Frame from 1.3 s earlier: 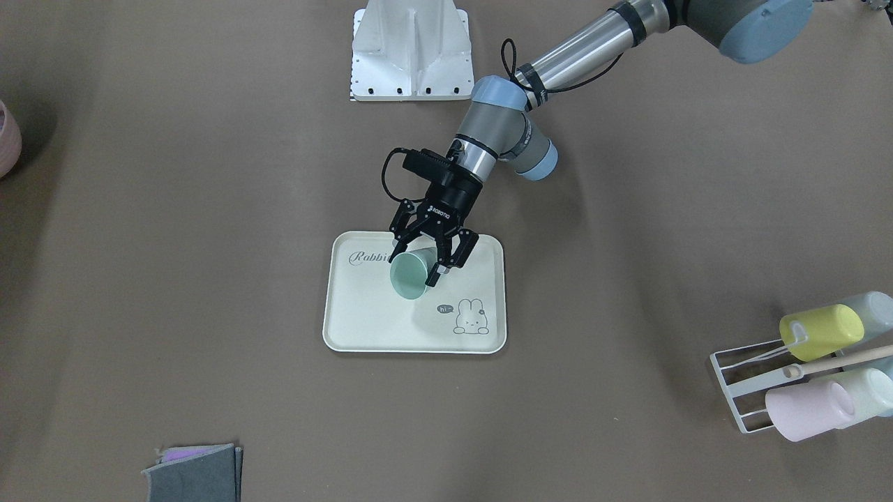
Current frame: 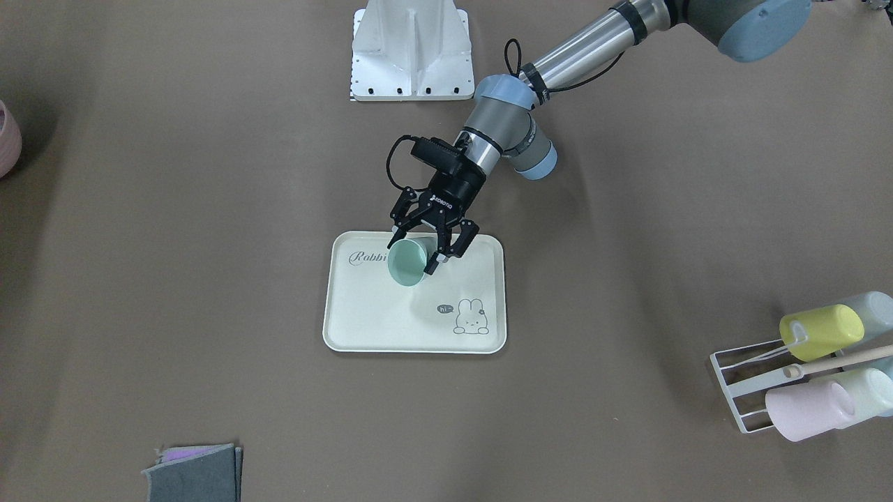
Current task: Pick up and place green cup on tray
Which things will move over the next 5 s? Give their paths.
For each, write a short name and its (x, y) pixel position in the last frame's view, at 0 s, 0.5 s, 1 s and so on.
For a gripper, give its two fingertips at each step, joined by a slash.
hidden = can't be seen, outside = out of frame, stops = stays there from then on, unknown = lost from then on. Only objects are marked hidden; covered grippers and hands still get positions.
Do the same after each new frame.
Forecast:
robot's left gripper: (425, 270)/(393, 250) (428, 270)/(396, 249) (432, 269)/(399, 248) (433, 266)/(400, 245) (434, 266)/(401, 244) (436, 265)/(402, 243) (435, 261)/(397, 236) (431, 256)/(388, 229) (513, 292)/(460, 259) (687, 340)/(620, 309) (841, 310)/(780, 291)

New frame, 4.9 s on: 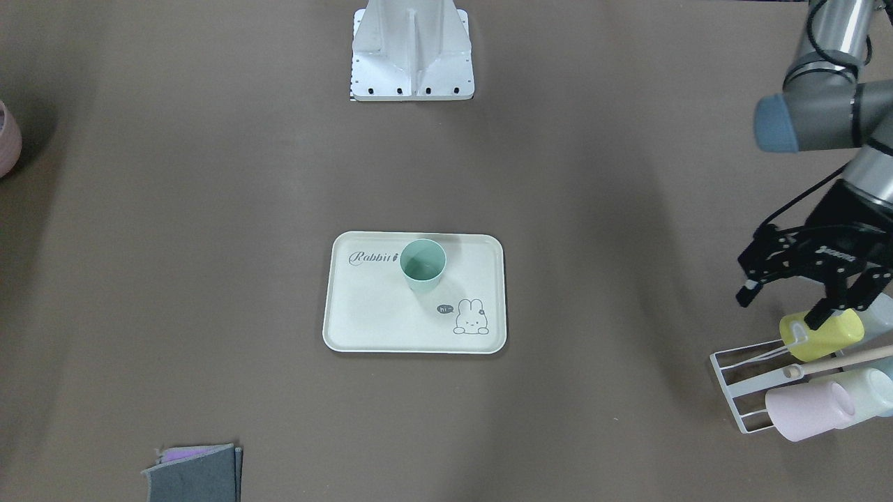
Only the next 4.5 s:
robot's left gripper: (802, 324)/(738, 302) outside outside outside outside outside outside outside outside outside

